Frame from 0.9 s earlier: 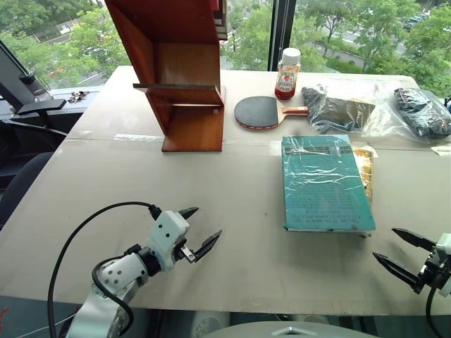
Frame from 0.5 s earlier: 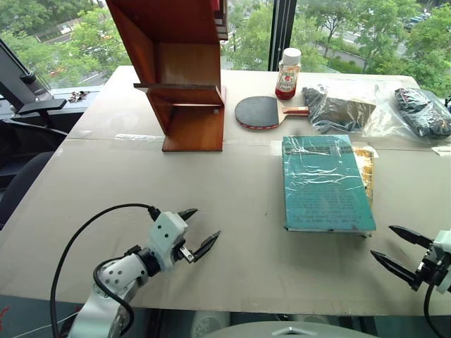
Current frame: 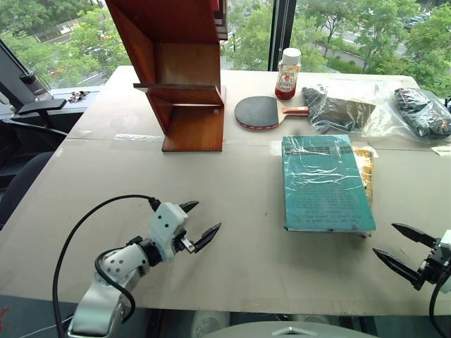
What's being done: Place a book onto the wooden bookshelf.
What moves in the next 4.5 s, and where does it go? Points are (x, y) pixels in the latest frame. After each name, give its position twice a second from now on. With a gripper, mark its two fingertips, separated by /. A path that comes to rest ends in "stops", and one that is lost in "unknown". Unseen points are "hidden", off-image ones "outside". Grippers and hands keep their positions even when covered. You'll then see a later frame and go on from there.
teal plastic-wrapped book: (325, 182) (325, 182) (325, 182) (327, 173) (347, 39) (283, 52) (220, 66) (185, 66) (187, 78) (187, 76)
left gripper: (199, 202)/(221, 223) (251, 173)/(268, 182) (297, 195)/(307, 191) (295, 189)/(301, 184) (285, 77)/(289, 69) (227, 75)/(226, 63) (169, 73)/(163, 57) (140, 71)/(132, 54) (134, 79)/(137, 59) (101, 73)/(121, 56)
right gripper: (392, 224)/(373, 248) (409, 209)/(391, 241) (409, 219)/(389, 250) (415, 213)/(395, 244) (421, 157)/(407, 184) (406, 131)/(395, 157) (390, 106)/(382, 129) (388, 107)/(381, 130) (387, 107)/(379, 130) (392, 126)/(382, 147)

